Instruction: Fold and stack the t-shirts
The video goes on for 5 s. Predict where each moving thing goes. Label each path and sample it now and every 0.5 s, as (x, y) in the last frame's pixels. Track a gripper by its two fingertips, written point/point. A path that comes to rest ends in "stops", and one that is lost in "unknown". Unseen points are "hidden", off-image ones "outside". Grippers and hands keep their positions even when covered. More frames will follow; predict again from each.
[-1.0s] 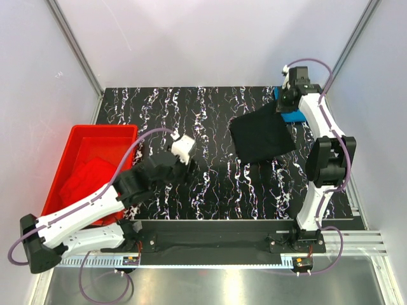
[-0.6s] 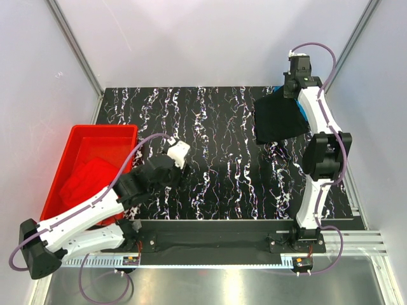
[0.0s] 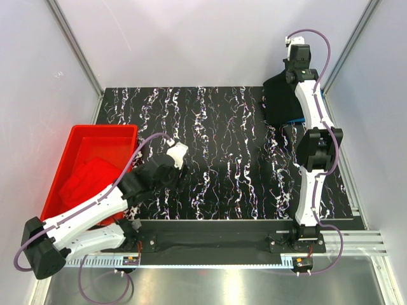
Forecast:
black folded t-shirt: (286, 99) (287, 98) (289, 96) (293, 94) (296, 98) (297, 103) (296, 101) (290, 102) (288, 104) (289, 104) (288, 99)
robot's right gripper: (296, 75)/(296, 75) (298, 73)/(298, 73) (302, 68)/(302, 68) (302, 71)/(302, 71) (312, 76)/(312, 76) (308, 78)/(308, 78) (307, 83)/(307, 83) (298, 78)/(298, 78) (296, 85)/(296, 85) (298, 79)/(298, 79) (299, 75)/(299, 75)

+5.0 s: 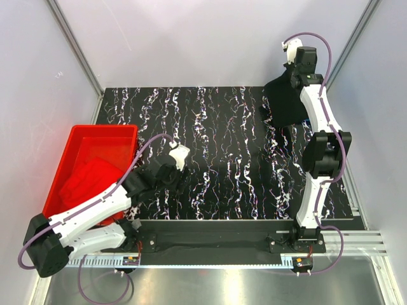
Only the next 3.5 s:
black folded t-shirt: (288, 100) (292, 96) (295, 99) (297, 102) (301, 102) stops
robot's left gripper: (174, 174)/(186, 182) (174, 175)/(186, 182) (174, 175)/(186, 183) (174, 175)/(187, 183) (175, 172)/(189, 179) (182, 151)/(198, 158) (182, 157)/(198, 159) (177, 169)/(189, 171)
robot's right gripper: (299, 75)/(299, 75) (305, 73)/(305, 73) (310, 76)/(310, 76) (313, 79)/(313, 79) (310, 88)/(321, 85) (314, 75)/(335, 72) (256, 98)/(277, 99) (242, 160)/(254, 165)

